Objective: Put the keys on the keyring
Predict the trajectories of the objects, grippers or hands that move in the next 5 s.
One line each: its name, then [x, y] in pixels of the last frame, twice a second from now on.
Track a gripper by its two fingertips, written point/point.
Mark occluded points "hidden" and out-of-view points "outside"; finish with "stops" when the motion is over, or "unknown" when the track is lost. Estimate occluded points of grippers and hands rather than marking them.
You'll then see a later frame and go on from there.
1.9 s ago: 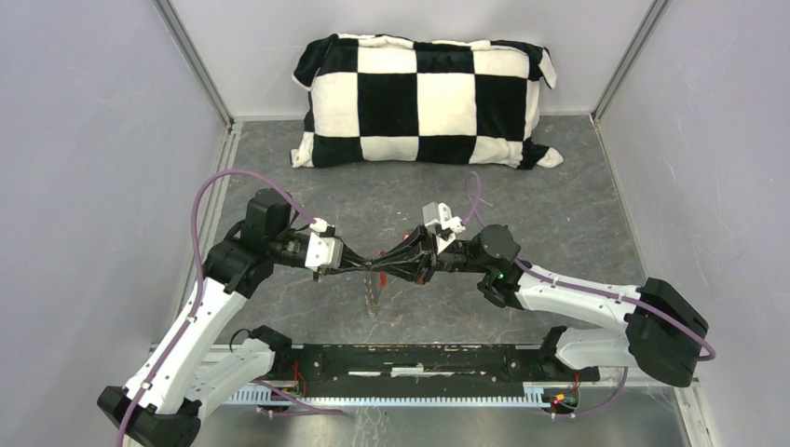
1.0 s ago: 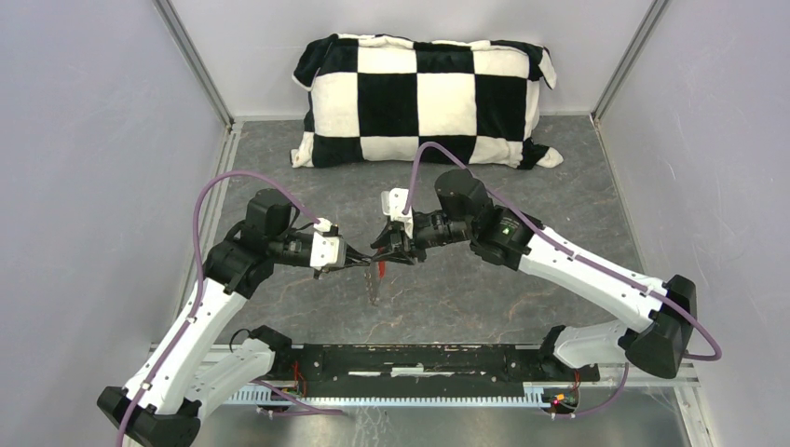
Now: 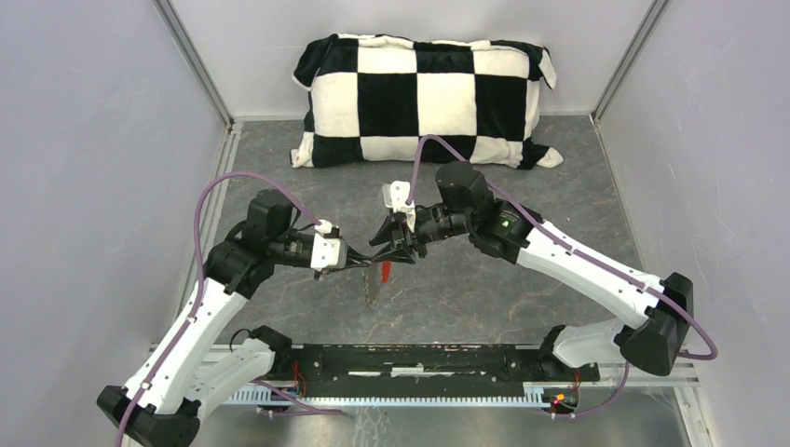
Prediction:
key with blue tag: hidden hidden hidden hidden [364, 262] [366, 267] [367, 267] [367, 266] [370, 272] stops
robot's right gripper: [372, 260]/[370, 246] [372, 268]/[369, 253] [371, 262]/[368, 243] [367, 262]/[366, 251] [366, 255]/[366, 255] [370, 263]/[370, 263] [369, 265]/[369, 265] [371, 263]/[371, 263] stops

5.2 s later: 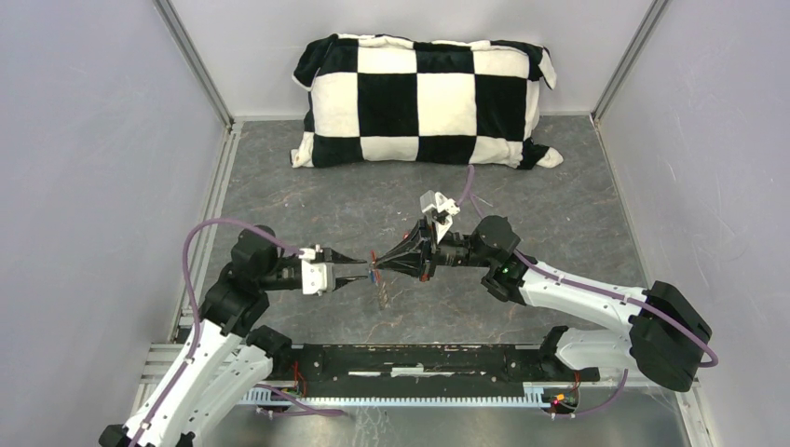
robot's left gripper: [367, 262]/[368, 274] [373, 264]/[373, 277] [373, 272]/[373, 273] [373, 276]/[373, 276] [370, 277]/[370, 277] [370, 273]/[370, 273] [370, 273]/[370, 273] [369, 264]/[368, 278] [368, 254]/[370, 281] [370, 248]/[374, 272] [366, 243]/[370, 273]
robot's right gripper: [375, 261]/[375, 261] [375, 263]/[375, 263] [375, 267]/[375, 267] [373, 277]/[372, 264] [376, 268]/[374, 253] [371, 275]/[370, 263] [371, 270]/[370, 262] [368, 262]/[368, 262] [366, 260]/[366, 260] [365, 262]/[365, 262] [372, 259]/[372, 259]

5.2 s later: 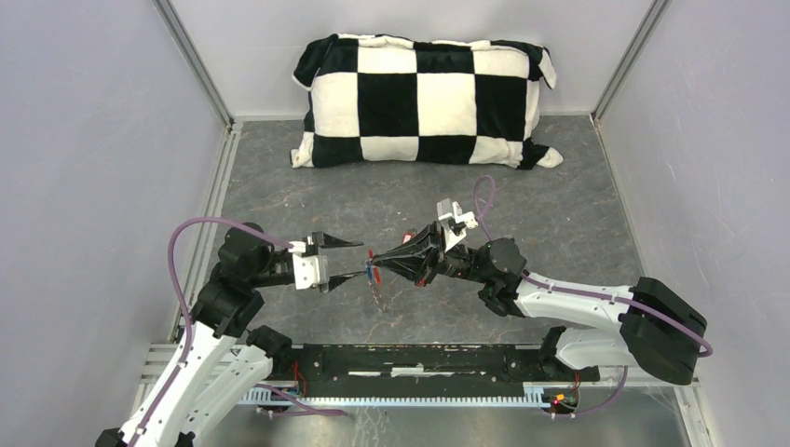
metal keyring with red handle: [375, 282] [374, 284] [372, 282] [372, 282] [377, 283] [382, 285] [387, 286] [391, 285] [390, 286] stops
robot's left gripper: [364, 244]/[367, 269] [364, 253]/[365, 268] [366, 266]/[365, 276] [365, 269]/[365, 269] [364, 268]/[364, 268] [366, 273]/[366, 273] [371, 274]/[371, 274] [369, 263]/[368, 275] [372, 265]/[372, 277] [376, 273]/[376, 277] [375, 280]/[375, 283]

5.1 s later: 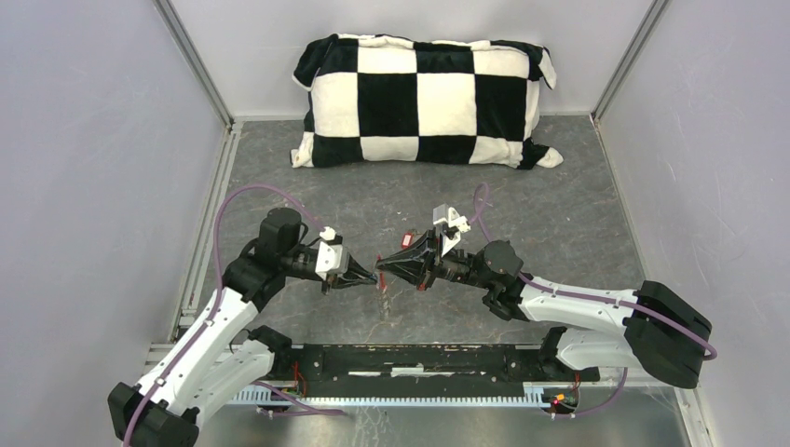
metal keyring with red handle: [384, 288] [384, 279] [386, 281] [383, 276] [377, 268] [377, 266] [377, 265] [377, 263] [379, 262] [389, 260] [399, 258]
key with blue tag: hidden hidden [372, 283] hidden hidden hidden [358, 288] [359, 284] [362, 277] [381, 280] [401, 283]
robot's left gripper: [377, 280]/[376, 281] [378, 277]/[378, 277] [378, 275]/[377, 279] [378, 262]/[374, 302] [377, 272]/[377, 281] [375, 271]/[375, 271] [369, 263]/[369, 264] [373, 259]/[373, 260] [374, 254]/[374, 255] [376, 252]/[370, 261] [367, 251]/[355, 281]
robot's right gripper: [376, 263]/[376, 263] [376, 263]/[376, 263] [375, 263]/[375, 263] [371, 249]/[371, 249] [369, 246]/[369, 246] [369, 251]/[371, 244] [390, 238]/[408, 215] [386, 259]/[400, 248] [382, 250]/[387, 248] [383, 242]/[383, 242] [406, 237]/[406, 237]

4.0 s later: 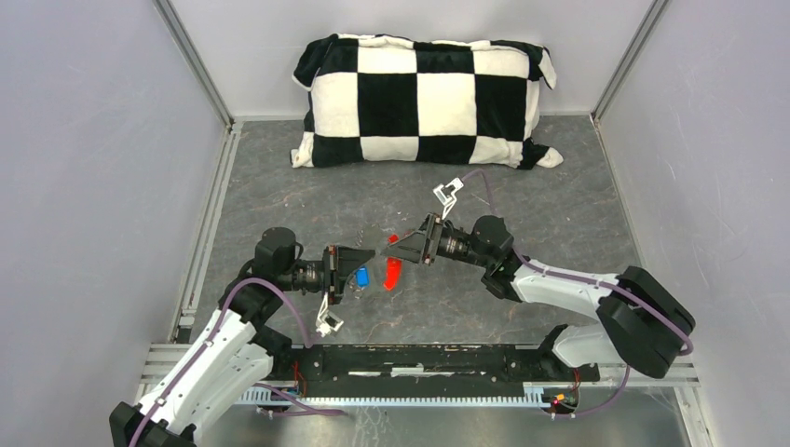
metal keyring with red handle: [379, 262] [389, 260] [400, 258] [405, 260] [402, 267] [400, 277] [396, 285] [391, 294] [384, 303] stops
key with blue tag: [362, 277] [382, 280] [402, 283] [412, 287] [404, 293] [404, 301] [398, 316] [390, 322] [383, 314] stops
robot's left gripper: [374, 254]/[374, 255] [376, 252]/[369, 263] [367, 248]/[356, 280] [375, 224]/[382, 262] [387, 244]/[388, 270] [387, 266]/[387, 268] [387, 265]/[387, 266] [377, 283]/[377, 283] [373, 290]/[373, 290] stops
robot's right gripper: [382, 250]/[386, 247] [383, 242]/[383, 242] [407, 237]/[407, 237] [410, 255]/[410, 255] [405, 260]/[405, 260] [401, 267]/[401, 267] [399, 271]/[399, 267] [394, 265]/[392, 242] [381, 293]/[375, 268] [373, 287]/[371, 273] [372, 282]/[372, 282]

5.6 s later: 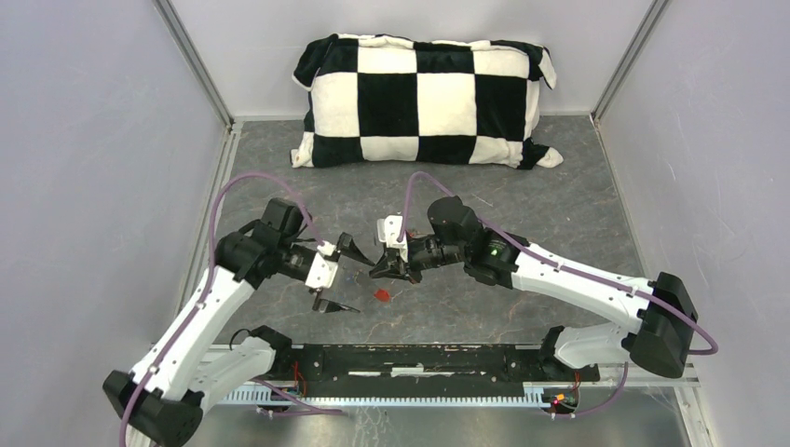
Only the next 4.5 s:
key with blue tag: hidden [377, 324] [383, 308] [378, 306] [374, 305] [375, 307] [376, 312] [376, 316] [378, 312] [379, 309]
robot's left gripper: [374, 268]/[360, 309] [366, 258]/[366, 285] [368, 264]/[368, 282] [371, 271]/[370, 283] [371, 273]/[370, 284] [365, 257]/[364, 292] [370, 272]/[369, 284] [370, 276]/[369, 283] stops

